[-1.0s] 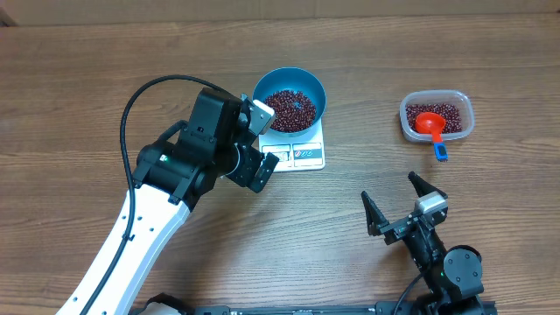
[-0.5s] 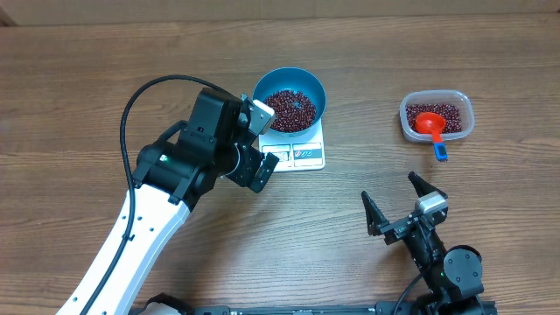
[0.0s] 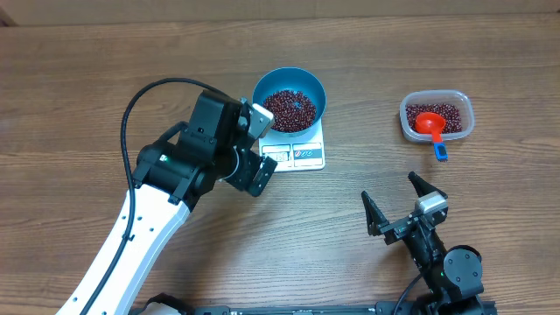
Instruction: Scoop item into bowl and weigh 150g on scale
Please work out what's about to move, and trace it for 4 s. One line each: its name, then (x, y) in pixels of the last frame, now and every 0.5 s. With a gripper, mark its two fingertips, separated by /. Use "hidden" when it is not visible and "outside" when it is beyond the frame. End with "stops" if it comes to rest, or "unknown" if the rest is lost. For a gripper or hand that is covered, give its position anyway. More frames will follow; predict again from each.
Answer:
robot's left gripper: (231, 143)/(270, 168) (182, 172)/(234, 196) (179, 212)/(223, 219) (194, 188)/(232, 196) (200, 188)/(239, 200) stops

